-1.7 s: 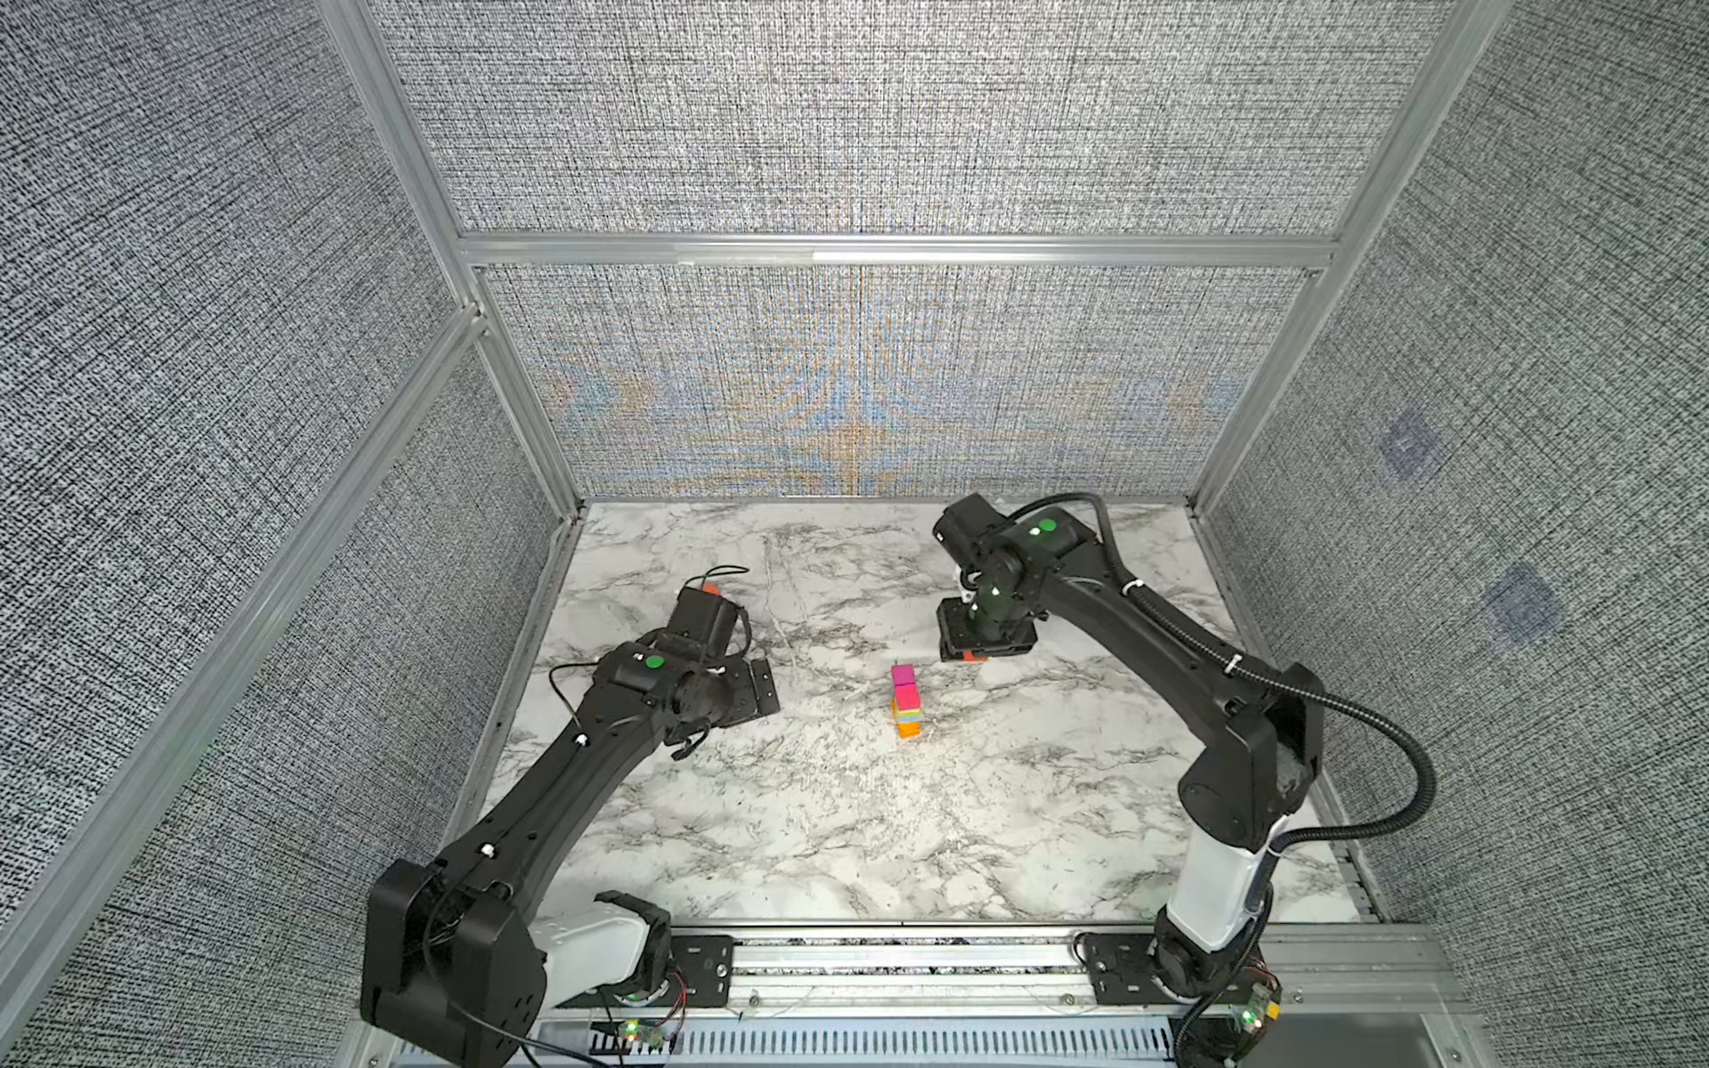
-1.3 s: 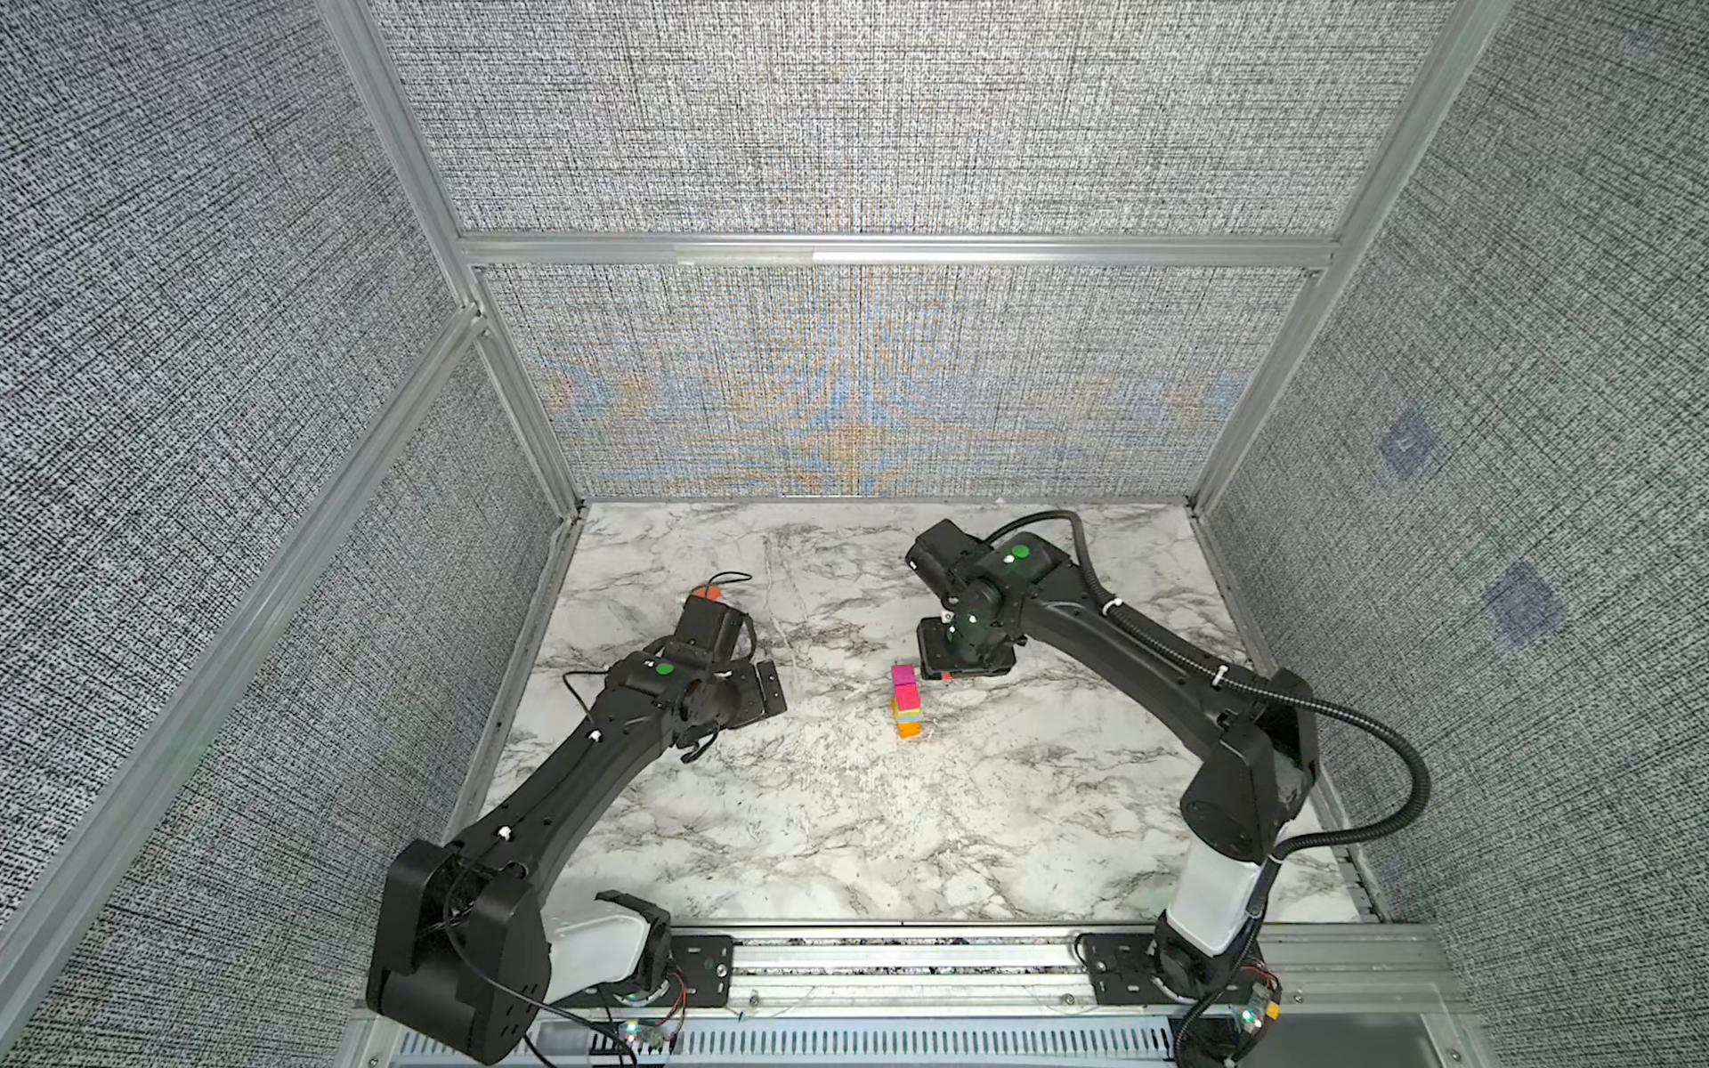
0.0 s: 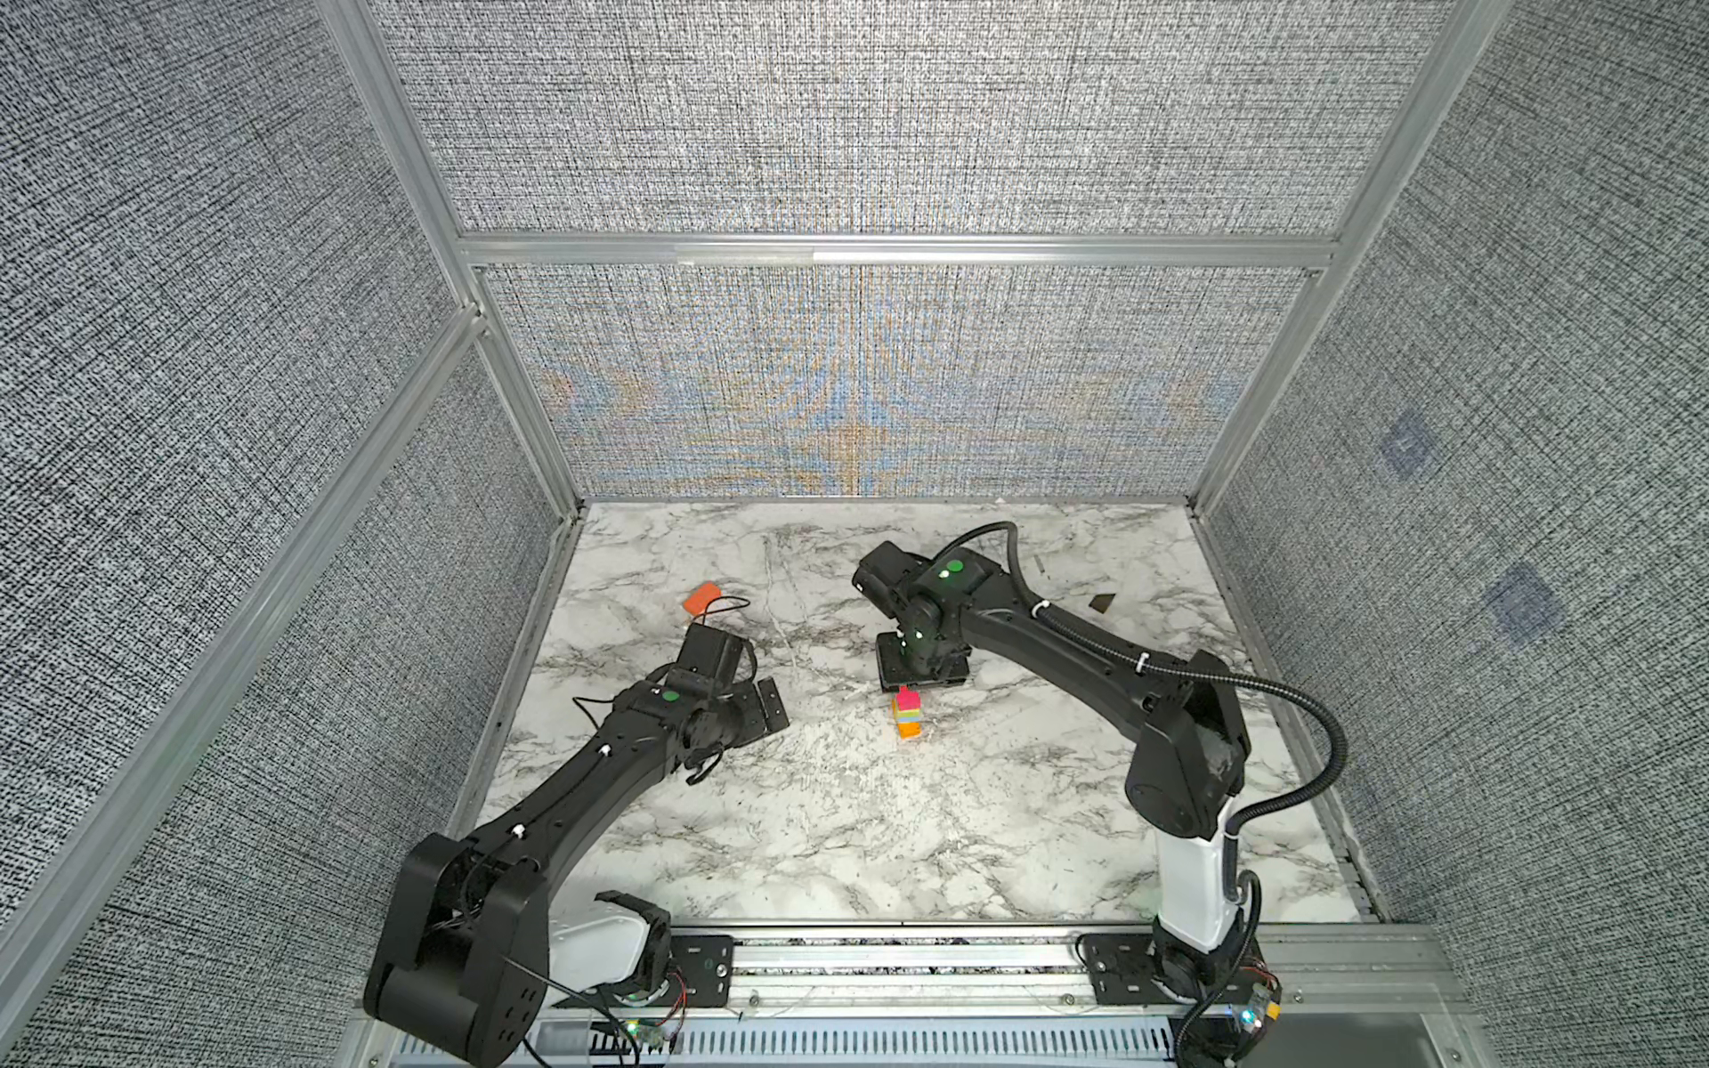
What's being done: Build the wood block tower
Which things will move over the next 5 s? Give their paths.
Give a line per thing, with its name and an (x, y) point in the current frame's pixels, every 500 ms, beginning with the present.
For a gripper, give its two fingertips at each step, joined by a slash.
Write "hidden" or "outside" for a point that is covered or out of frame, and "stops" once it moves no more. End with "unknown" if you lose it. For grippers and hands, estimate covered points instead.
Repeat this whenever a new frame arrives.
robot's left gripper: (718, 739)/(780, 712) (715, 740)/(778, 713) (711, 740)/(775, 713) (703, 707)/(770, 681) (658, 637)/(722, 609) (668, 596)/(725, 573) (674, 605)/(726, 583) (672, 609)/(721, 587) (675, 609)/(717, 588) (686, 609)/(717, 592) (689, 599)/(723, 583)
robot's right gripper: (892, 684)/(932, 680) (889, 686)/(928, 681) (882, 686)/(935, 680) (888, 672)/(958, 662) (935, 660)/(1005, 648) (979, 645)/(1046, 641) (977, 626)/(1036, 634) (968, 631)/(1022, 643) stops

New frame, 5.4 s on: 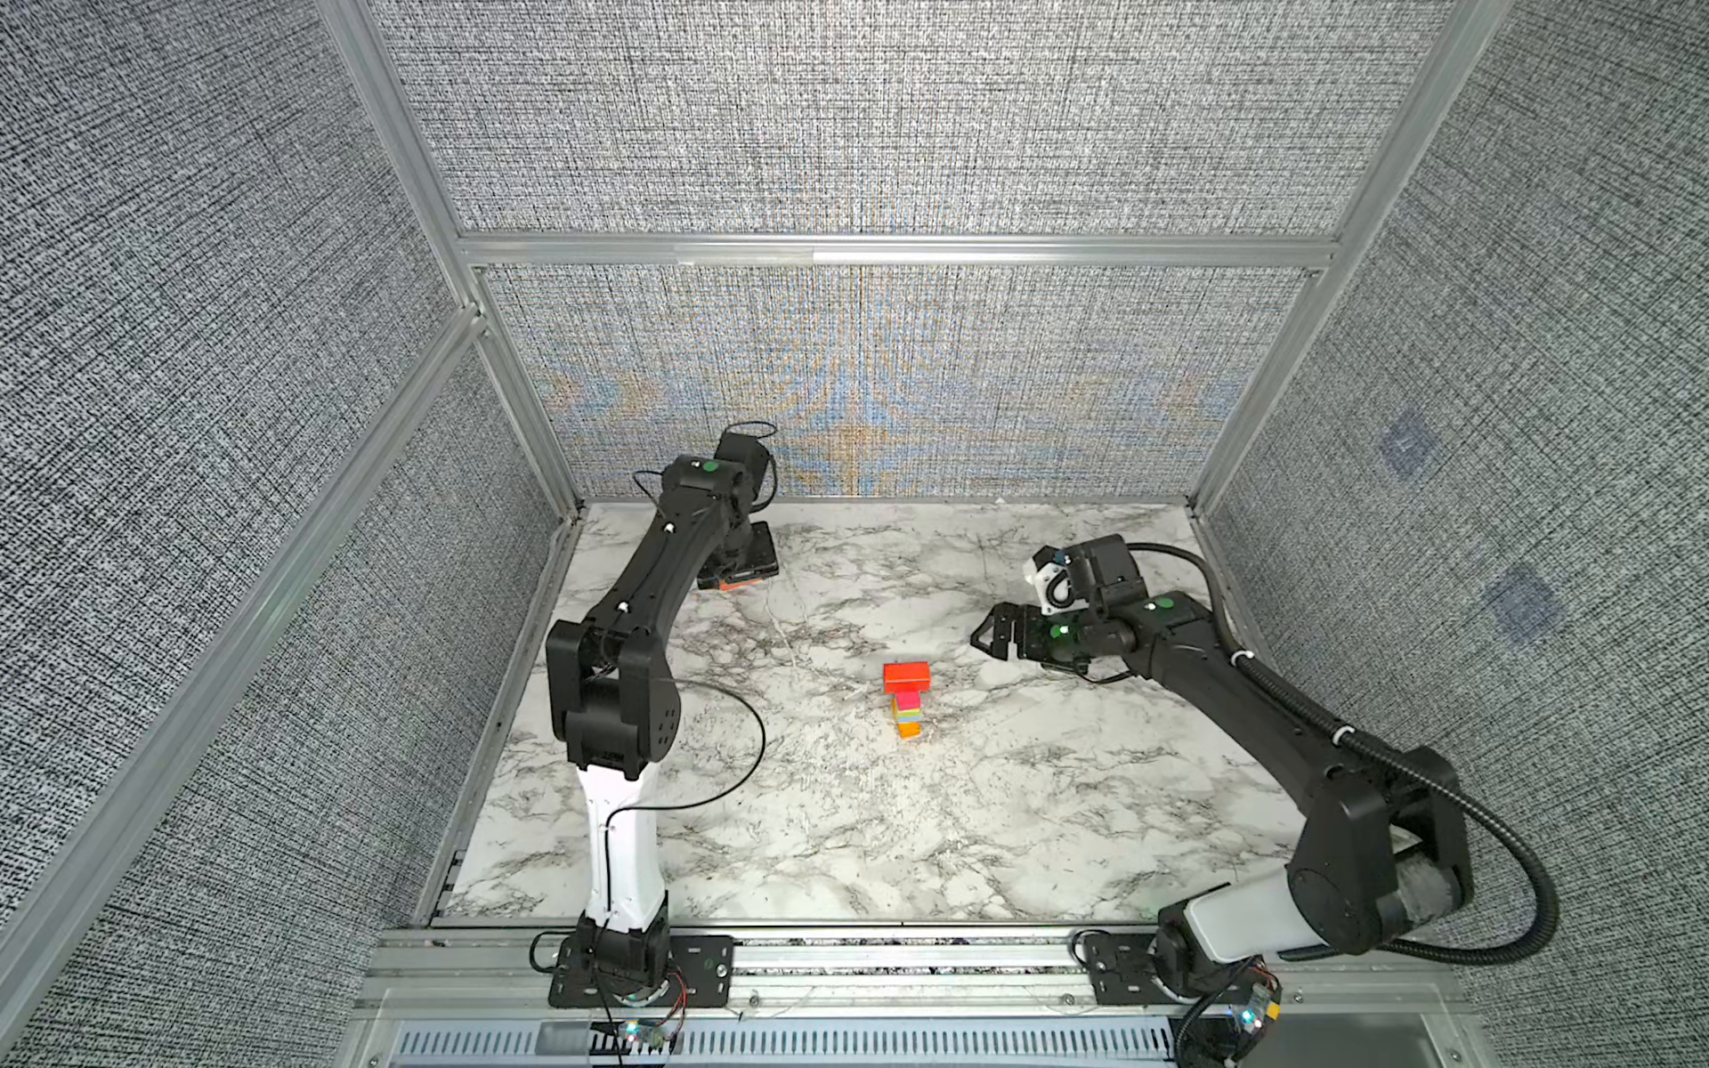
orange rectangular block: (734, 579) hidden hidden hidden hidden hidden (905, 665) stops
robot's left gripper: (721, 584)/(762, 575) (788, 614)/(835, 613) (872, 634)/(920, 638) (885, 660)/(931, 664) stops
robot's right gripper: (973, 640)/(1028, 652) (994, 664)/(1050, 683) (1024, 679)/(1080, 706) (1022, 682)/(1077, 712) stops

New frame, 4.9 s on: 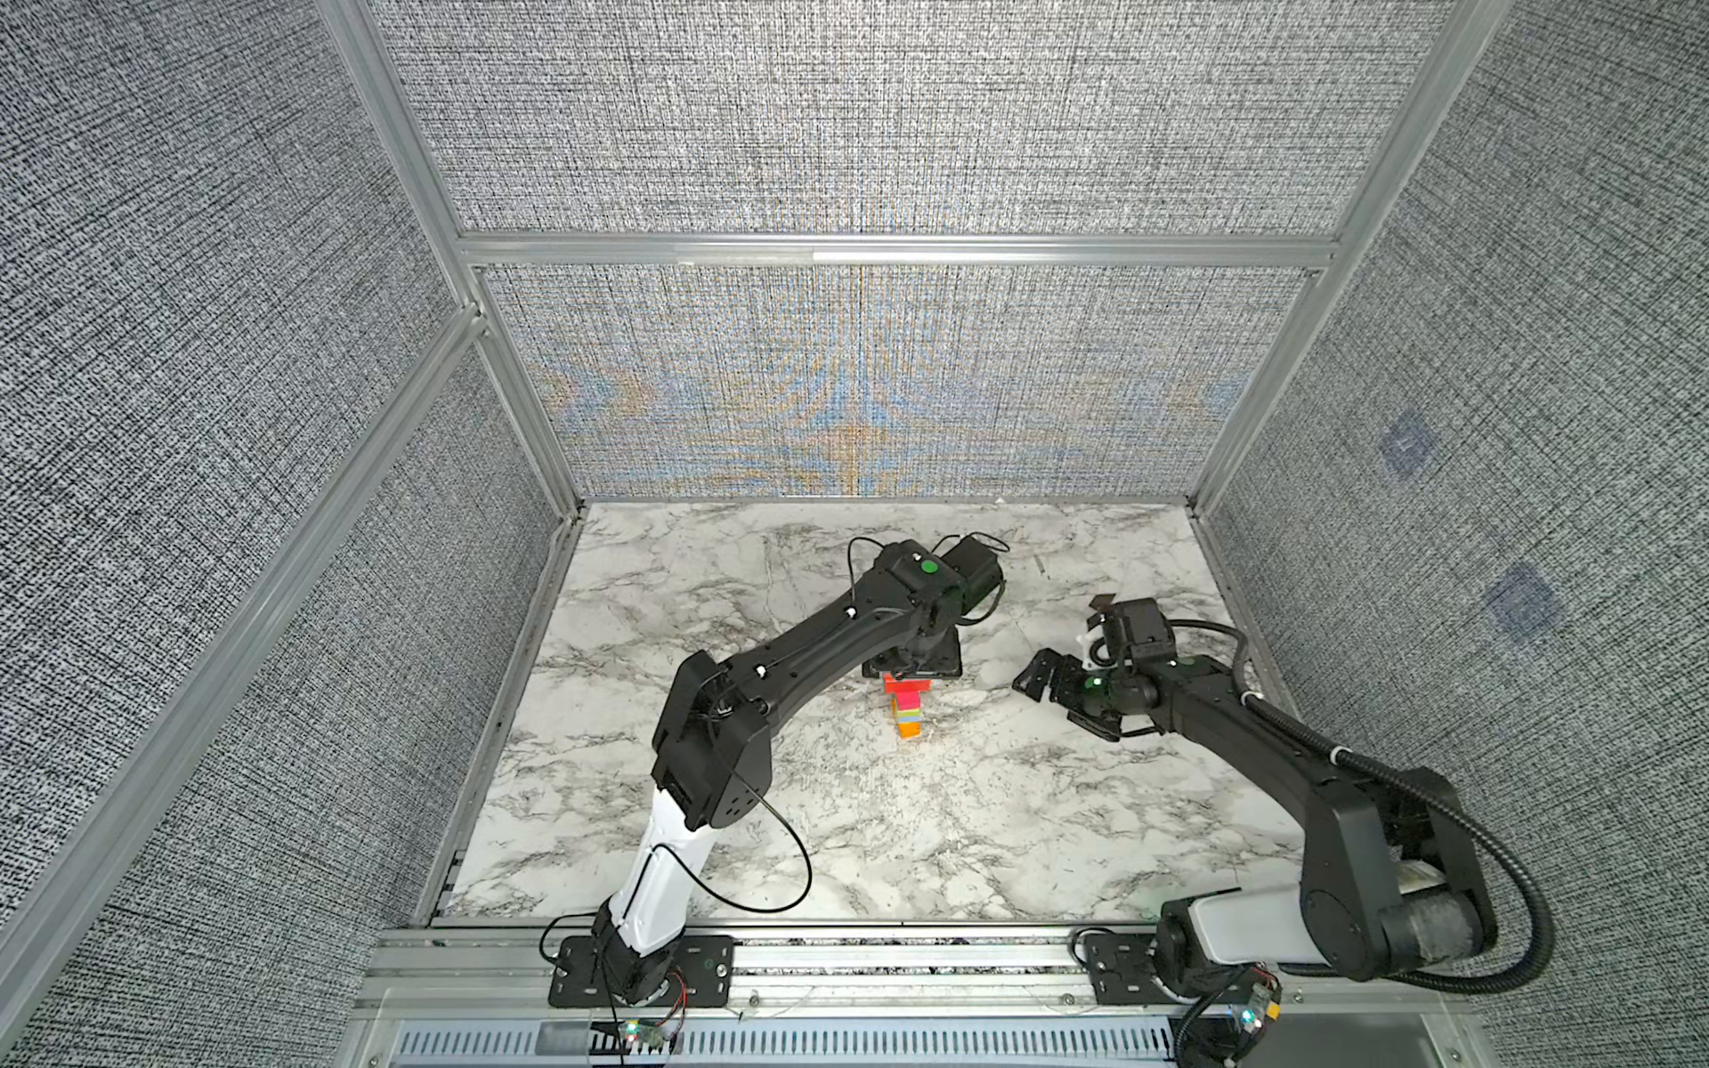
robot's left gripper: (879, 669)/(934, 669) (862, 641)/(937, 641) (786, 657)/(861, 654) (743, 671)/(818, 667) stops
robot's right gripper: (1015, 685)/(1066, 714) (1031, 672)/(1083, 701) (1089, 614)/(1126, 641) (1098, 582)/(1128, 600) (1094, 590)/(1119, 605) (1094, 598)/(1115, 610) (1098, 604)/(1110, 611) (1101, 608)/(1109, 612) (1097, 625)/(1100, 627) (1078, 610)/(1122, 629) (1068, 589)/(1119, 609)

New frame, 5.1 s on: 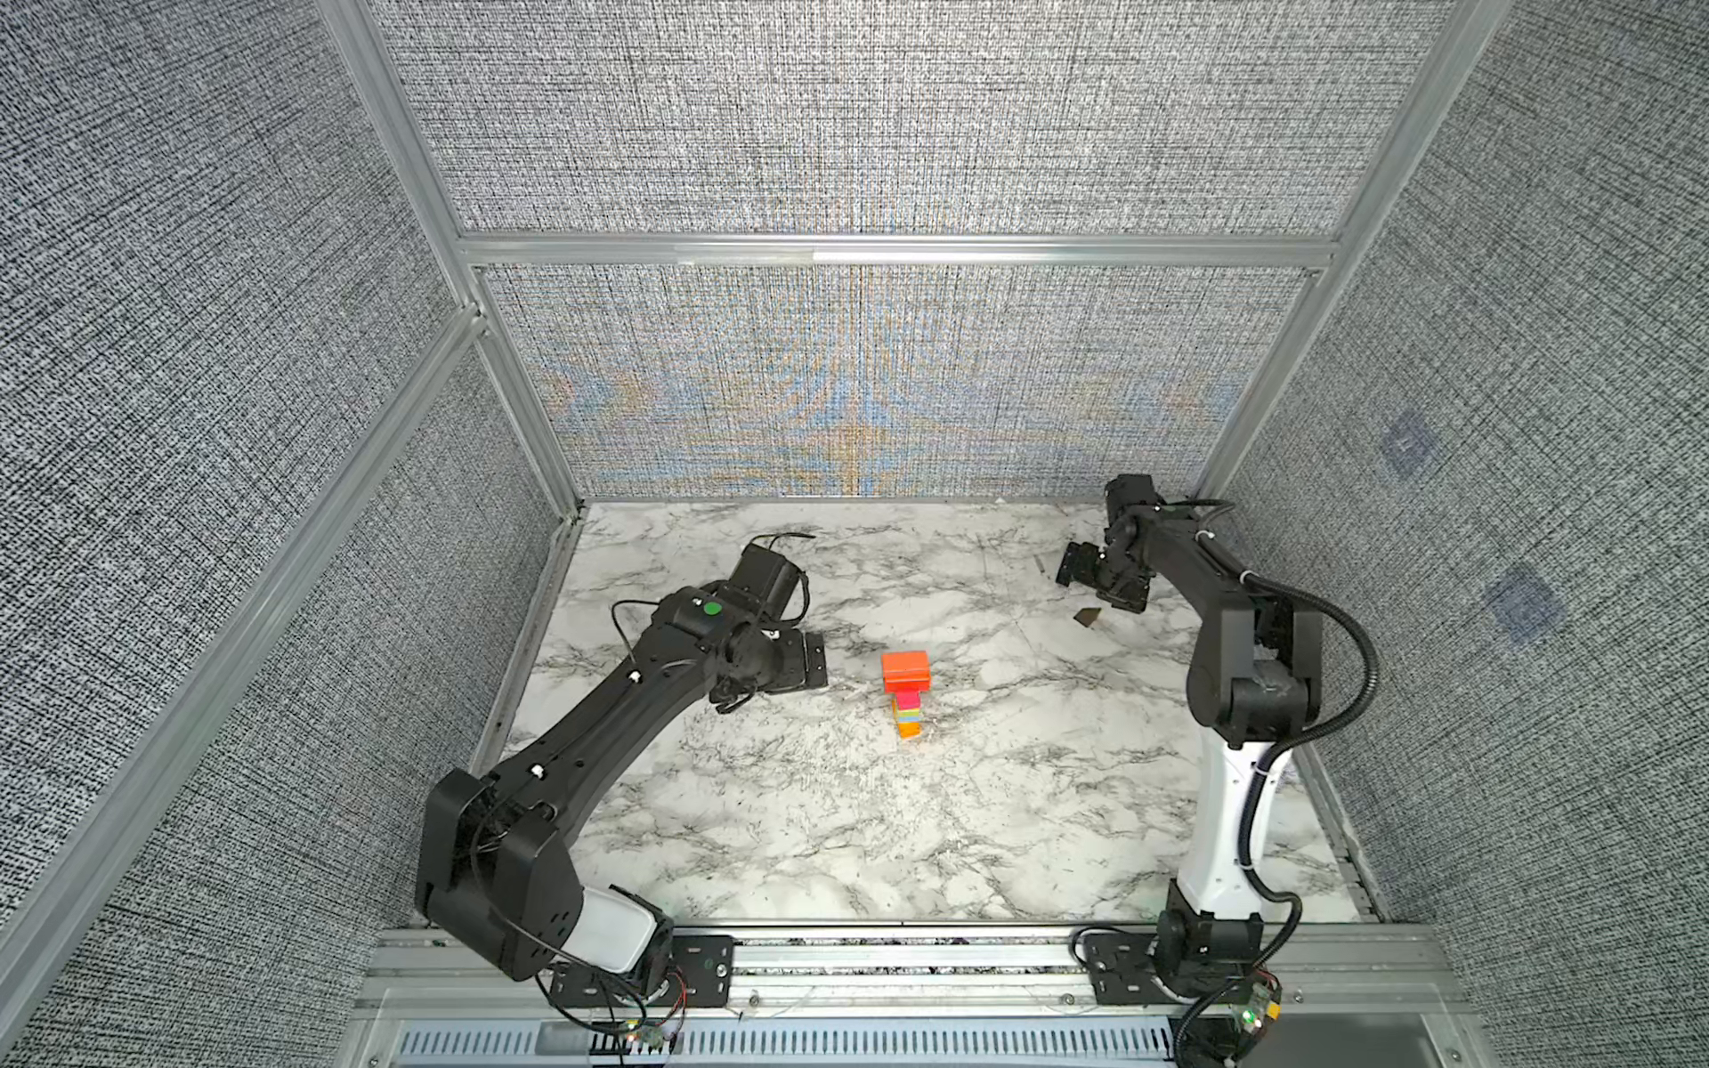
robot's right gripper: (1064, 583)/(1114, 603) (1046, 585)/(1092, 603) (1048, 601)/(1093, 619) (1072, 614)/(1113, 625) (1080, 624)/(1112, 632) (1081, 634)/(1107, 639) (1089, 634)/(1101, 636) (1083, 626)/(1119, 632) (1068, 609)/(1114, 618) (1060, 621)/(1105, 630) (1048, 620)/(1090, 626)

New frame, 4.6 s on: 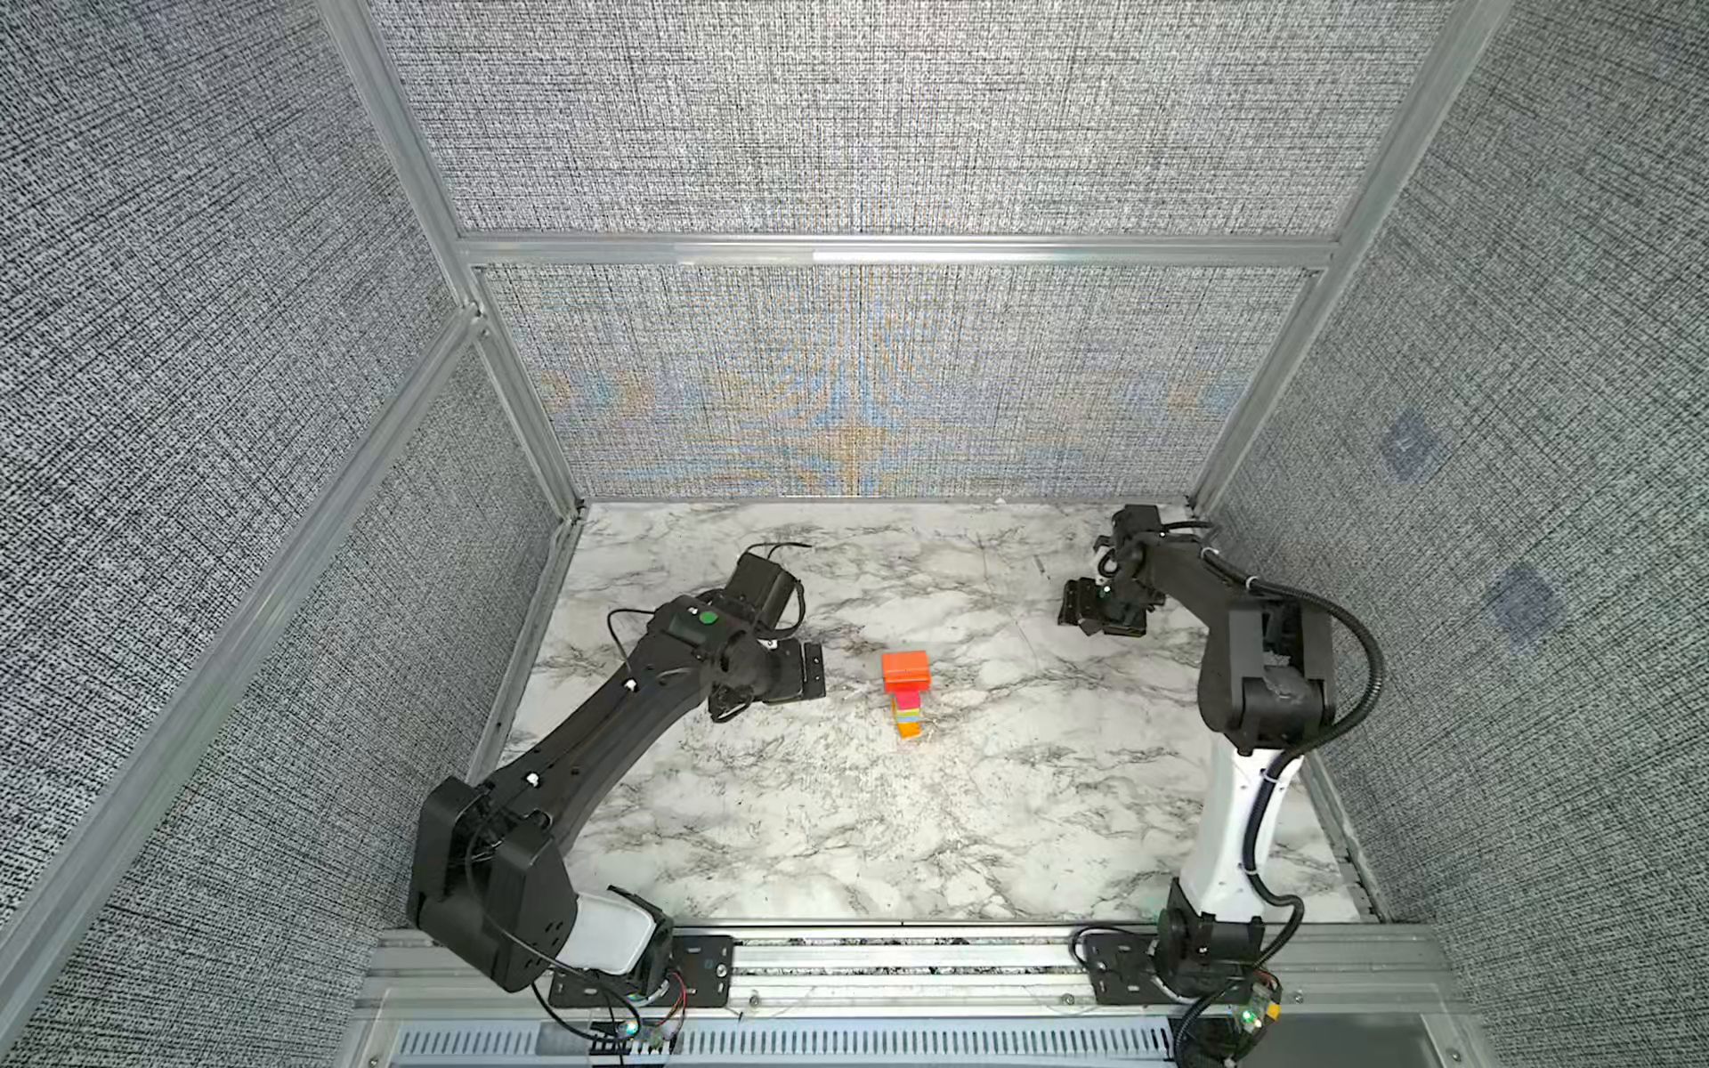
small dark brown block: (1095, 625) (1085, 625) (1076, 625) (1074, 625) (1070, 625) (1064, 625) (1056, 625) (1032, 635) (999, 651) (992, 656) (980, 657)
robot's right gripper: (1061, 621)/(1104, 630) (1051, 621)/(1091, 627) (1049, 620)/(1095, 625) (1042, 618)/(1087, 620) (1035, 624)/(1075, 624) (1048, 627)/(1071, 627) (1052, 628)/(1066, 628) (1019, 642)/(1031, 650) (989, 644)/(994, 658) stops

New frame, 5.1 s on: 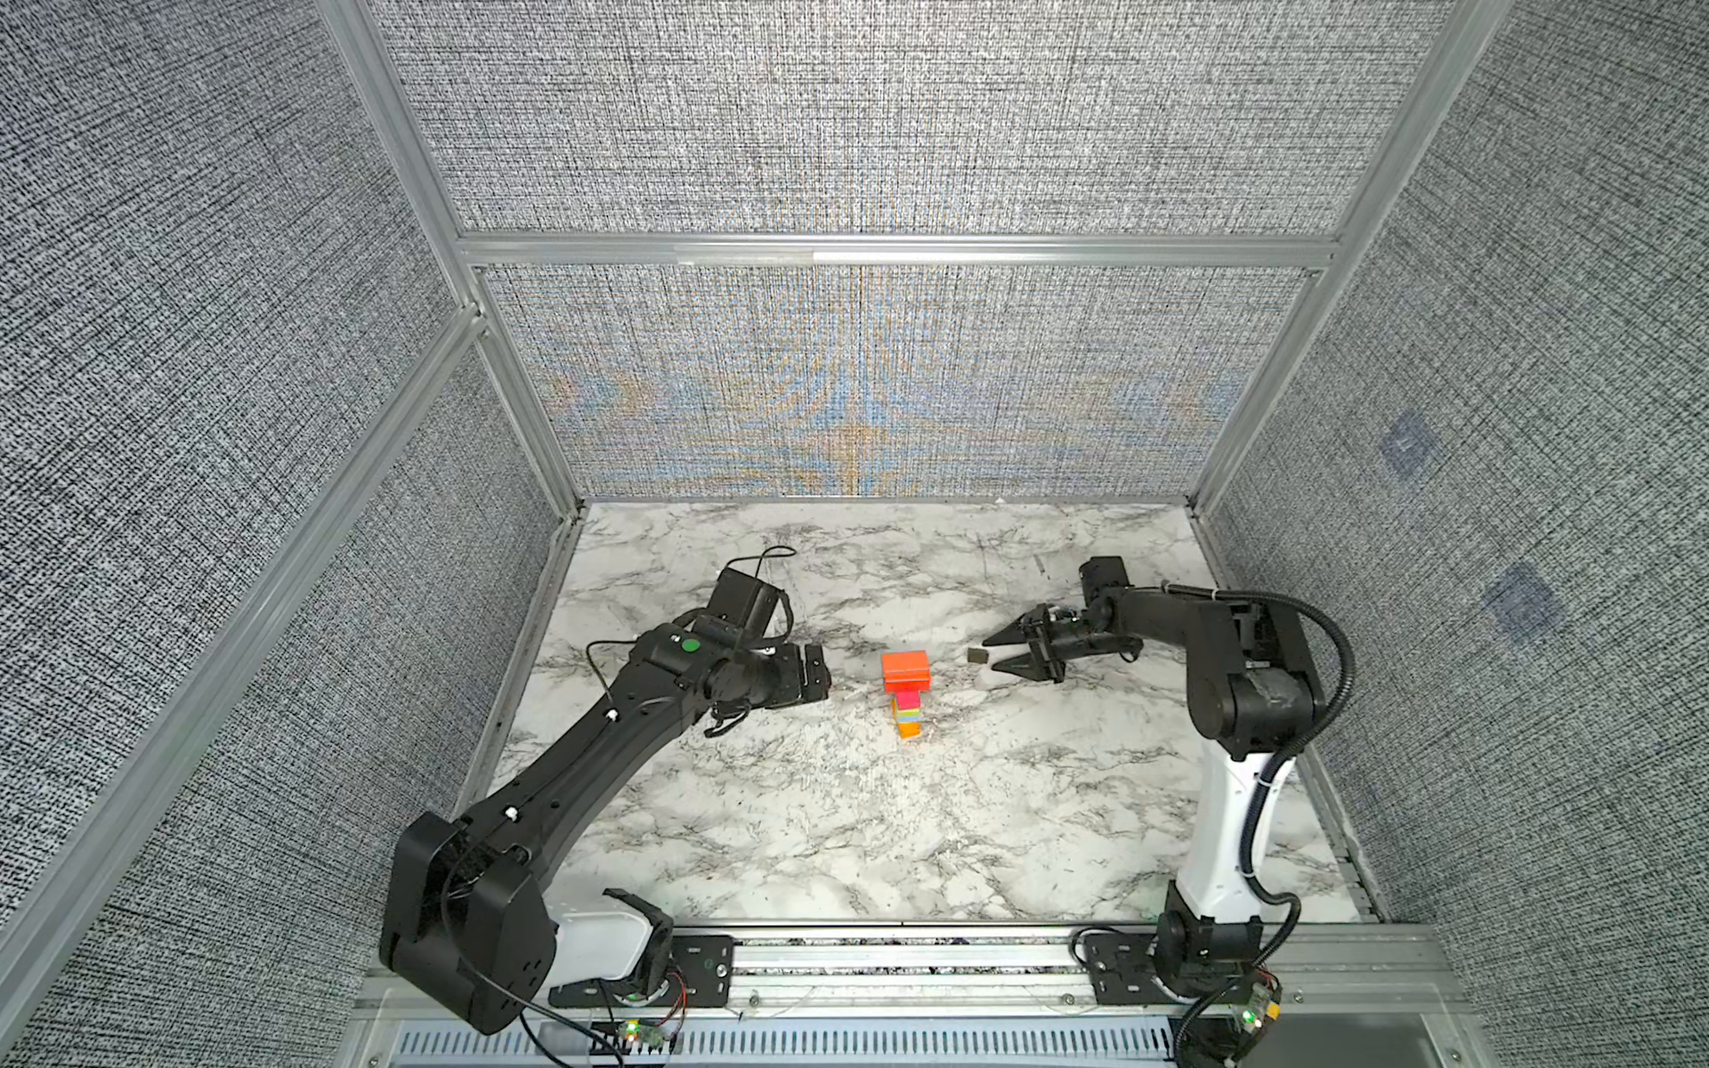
robot's right gripper: (984, 644)/(992, 667) (989, 626)/(1010, 649) (975, 655)/(1013, 659) (970, 663)/(1006, 662) (970, 660)/(995, 659) (960, 657)/(993, 658) (951, 655)/(982, 659) (965, 657)/(983, 659) stops

